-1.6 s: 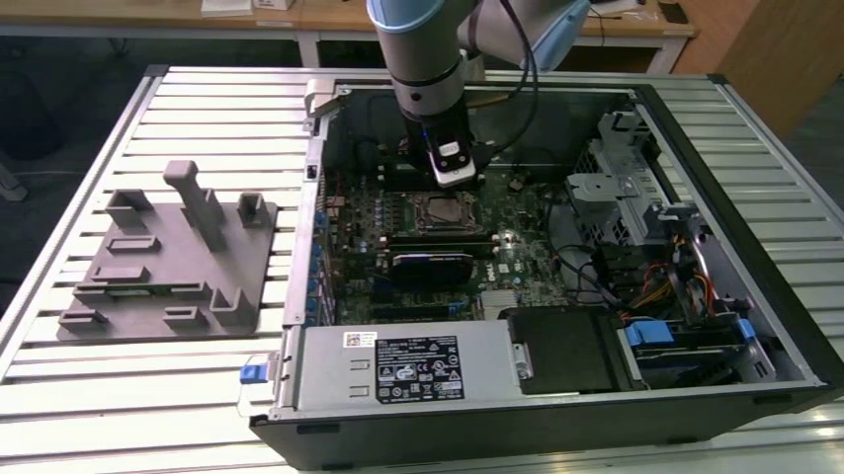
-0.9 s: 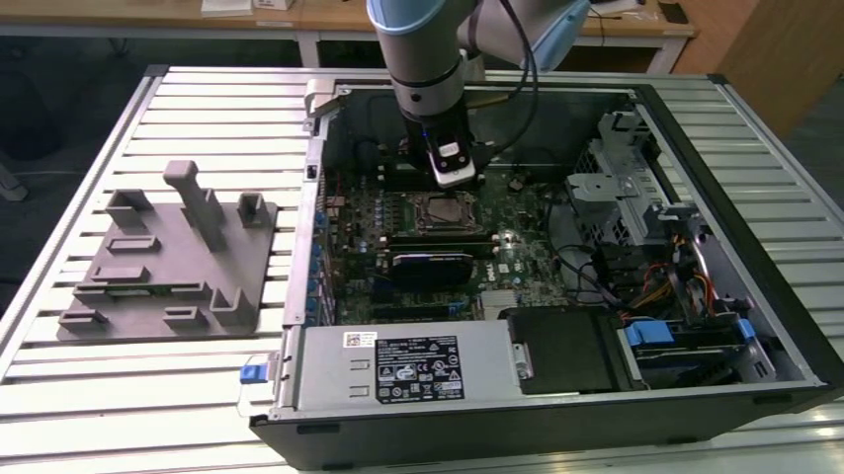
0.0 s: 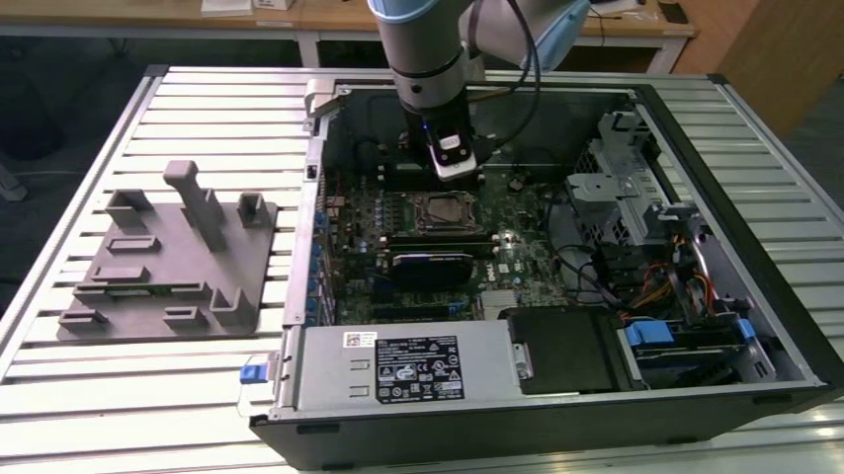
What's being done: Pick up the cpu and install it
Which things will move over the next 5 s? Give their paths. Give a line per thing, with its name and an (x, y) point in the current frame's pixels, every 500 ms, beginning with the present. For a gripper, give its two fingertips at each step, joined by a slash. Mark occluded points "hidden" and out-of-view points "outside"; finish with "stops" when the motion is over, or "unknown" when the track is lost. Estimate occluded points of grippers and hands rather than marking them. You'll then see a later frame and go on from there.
gripper: (451, 190)/(450, 190) (452, 186)/(451, 186) (452, 184)/(452, 184) (452, 184)/(451, 184) (447, 186)/(447, 186) (444, 190)/(444, 190) (442, 194)/(441, 194) (441, 198)/(440, 198) (441, 203)/(441, 203) (442, 207)/(441, 207) (442, 210)/(442, 210)

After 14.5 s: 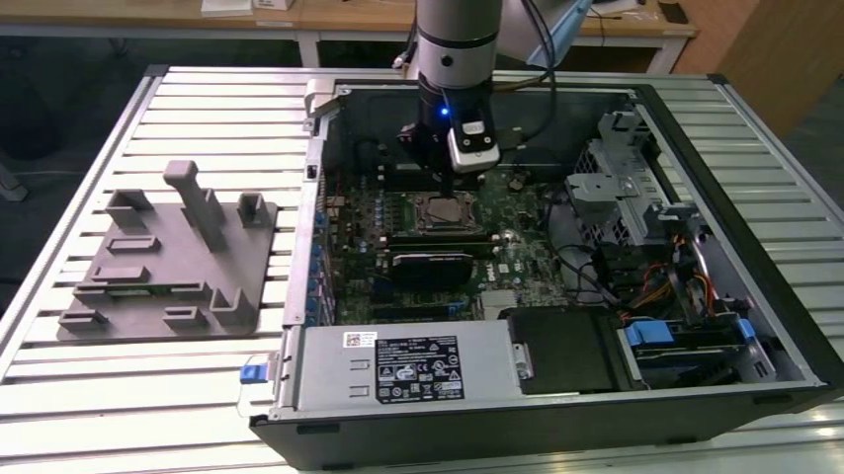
gripper: (448, 200)/(447, 200) (448, 203)/(448, 203) (449, 207)/(448, 207) (449, 212)/(449, 212) (450, 216)/(450, 216) (451, 220)/(450, 220) (451, 224)/(451, 224) stops

